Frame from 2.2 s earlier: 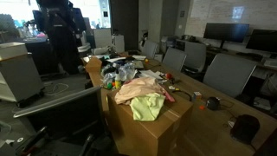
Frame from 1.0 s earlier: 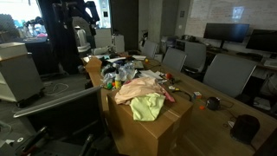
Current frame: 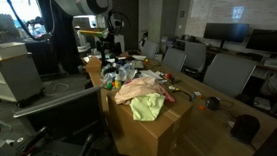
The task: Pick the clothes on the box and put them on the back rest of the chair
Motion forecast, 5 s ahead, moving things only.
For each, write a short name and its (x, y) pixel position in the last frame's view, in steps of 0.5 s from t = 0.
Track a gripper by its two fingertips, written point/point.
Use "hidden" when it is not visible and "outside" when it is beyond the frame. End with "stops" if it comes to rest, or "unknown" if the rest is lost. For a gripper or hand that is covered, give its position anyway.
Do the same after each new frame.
peach cloth: (139, 90) (139, 90) (139, 90) (139, 90) (139, 90) (139, 90) (136, 88) (125, 78) (111, 68) (90, 60) (71, 65)
gripper: (117, 62)/(105, 60) (120, 73)/(110, 69) (130, 83)/(122, 77) (134, 87)/(128, 81) (136, 94)/(131, 88) (134, 96)/(132, 93) (132, 88)/(132, 87) (130, 66)/(130, 66) (111, 43)/(111, 44) (87, 31)/(87, 31) (63, 39)/(62, 40)

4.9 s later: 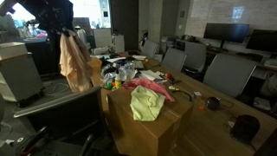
peach cloth: (75, 62) (59, 74) (55, 82) (54, 87) (54, 91) (57, 93) (59, 96) (61, 100) (62, 104) (63, 106) (63, 106)
gripper: (69, 35)/(68, 36) (52, 48)/(51, 49) (48, 58)/(47, 58) (46, 65)/(45, 66) (49, 69)/(48, 69) (56, 69)/(55, 70) (63, 71)/(59, 72) (67, 68)/(55, 72) (80, 60)/(65, 65) (107, 48)/(95, 51) (125, 51)/(114, 50)

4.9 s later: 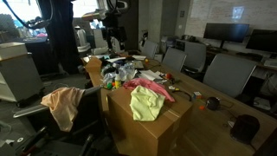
light green cloth: (147, 104) (147, 104) (147, 104) (147, 104) (147, 104) (147, 104) (147, 104) (147, 104) (148, 101) (149, 98) (150, 94)
gripper: (123, 49)/(112, 48) (138, 66)/(129, 61) (146, 80)/(140, 71) (146, 91)/(141, 82) (148, 98)/(144, 89) (155, 100)/(153, 91) (155, 101)/(153, 92) (156, 102)/(154, 95) (155, 102)/(154, 99) (155, 99)/(155, 99) (159, 84)/(159, 83)

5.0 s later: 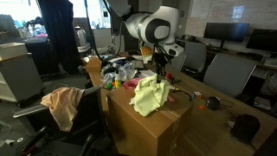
light green cloth: (150, 94) (133, 83) (117, 72) (99, 65) (79, 67) (63, 71) (55, 76) (55, 81) (57, 87) (57, 93) (57, 96)
gripper: (159, 84)/(159, 83) (153, 62)/(153, 61) (131, 48)/(131, 48) (101, 50)/(100, 50) (80, 52)/(79, 53) (62, 56)/(61, 56) (52, 61)/(51, 62) (51, 68)/(50, 68) (53, 76)/(53, 76) (56, 86)/(55, 86) (56, 91)/(55, 92)

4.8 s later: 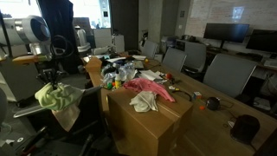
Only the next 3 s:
gripper: (56, 91)/(55, 91) (55, 88)/(54, 88) (59, 85)/(53, 86) (63, 82)/(50, 83) (71, 71)/(58, 72) (89, 60)/(78, 60) (98, 72)/(90, 67)

